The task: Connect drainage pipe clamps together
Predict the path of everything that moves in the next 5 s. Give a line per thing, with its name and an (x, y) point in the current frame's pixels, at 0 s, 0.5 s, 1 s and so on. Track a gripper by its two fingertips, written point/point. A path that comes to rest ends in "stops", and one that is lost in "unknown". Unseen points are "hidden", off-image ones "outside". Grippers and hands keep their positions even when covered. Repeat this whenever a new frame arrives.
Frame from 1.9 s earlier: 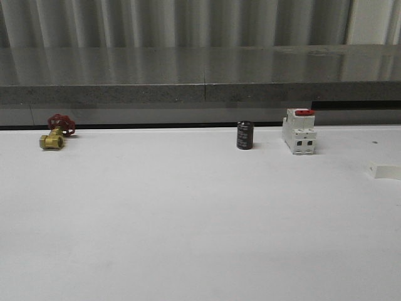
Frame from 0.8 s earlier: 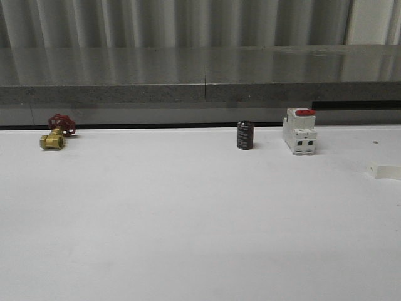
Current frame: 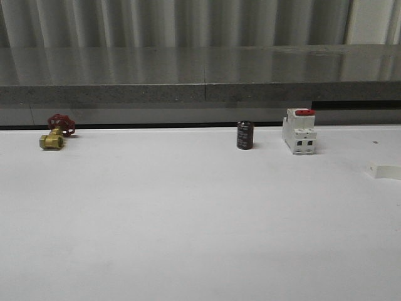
white half-ring pipe clamp: hidden hidden hidden hidden (50, 164) (98, 180) (127, 189) stops
robot's left gripper: outside outside outside outside (32, 167)/(42, 165) (100, 188)/(110, 185) (95, 166)/(122, 160) (18, 85)/(18, 85) outside outside outside

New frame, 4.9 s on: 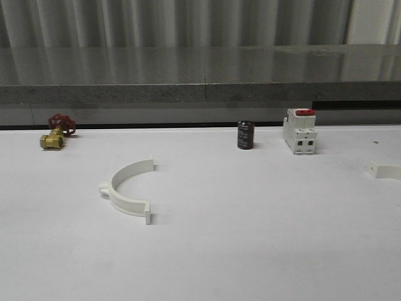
white half-ring pipe clamp: (386, 171) (386, 171) (386, 171) (389, 164) (331, 154) (268, 150) (203, 172) (185, 182) (180, 187) stops
robot's right gripper: outside outside outside outside outside (277, 148)/(293, 151) (211, 176)/(225, 177) (197, 183)/(210, 184) (190, 187)/(204, 188) (185, 160)/(217, 163) (306, 119)/(306, 119)

